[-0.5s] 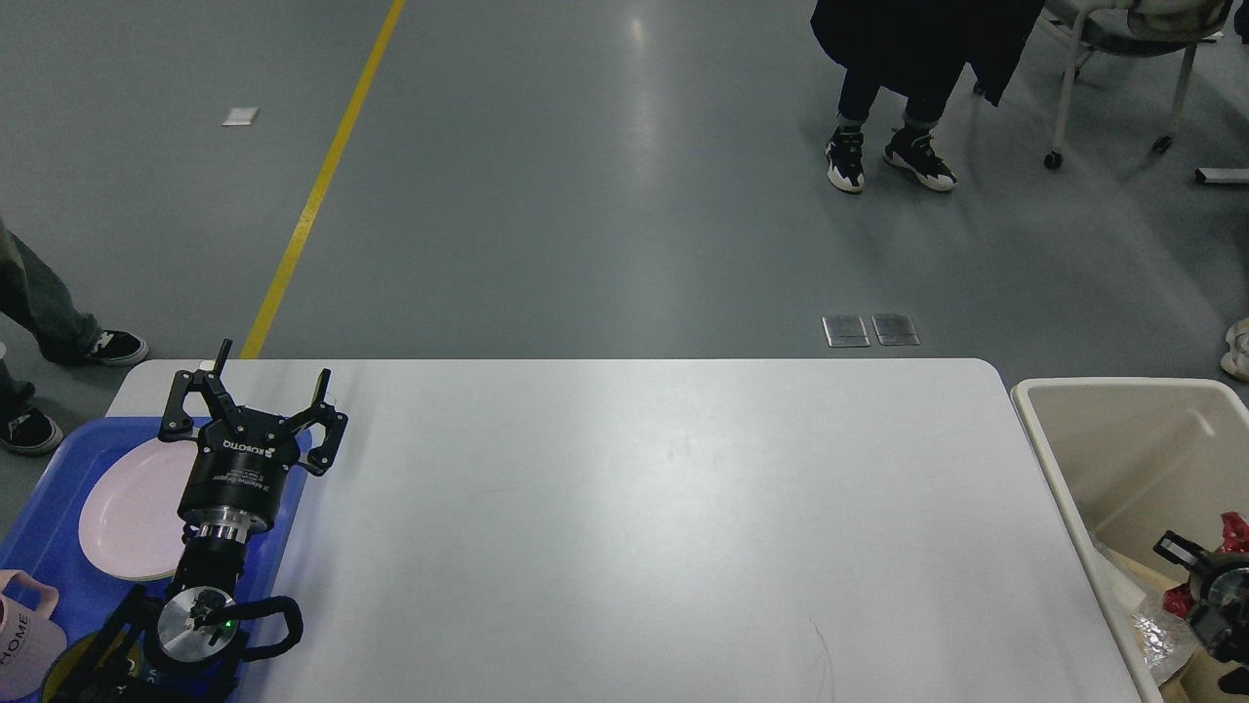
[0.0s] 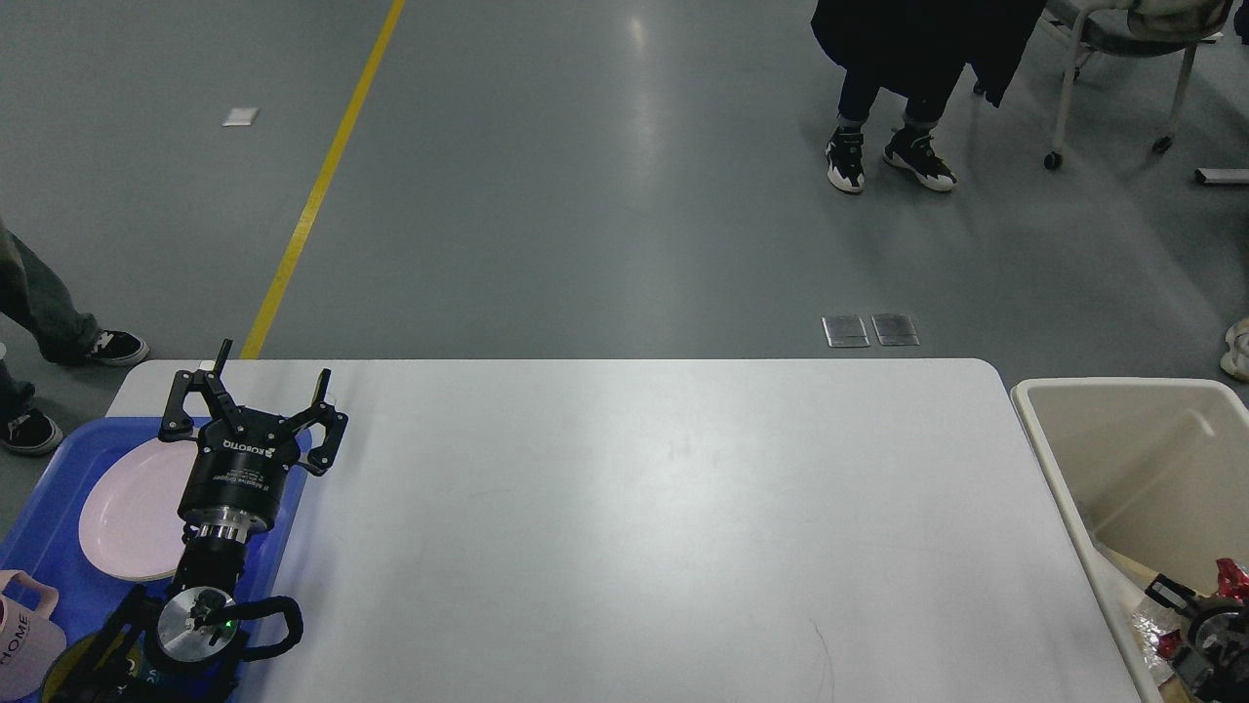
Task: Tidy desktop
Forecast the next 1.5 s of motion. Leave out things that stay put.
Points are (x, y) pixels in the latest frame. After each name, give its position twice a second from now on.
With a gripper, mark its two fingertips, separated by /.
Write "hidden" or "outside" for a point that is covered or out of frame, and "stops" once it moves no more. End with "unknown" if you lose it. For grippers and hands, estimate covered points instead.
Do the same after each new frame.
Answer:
crushed red can: (1204, 611) (1144, 596) stops
robot's right gripper: (1200, 601)/(1220, 614) (1192, 561)/outside (1207, 406)/outside (1154, 238)/(1103, 308)

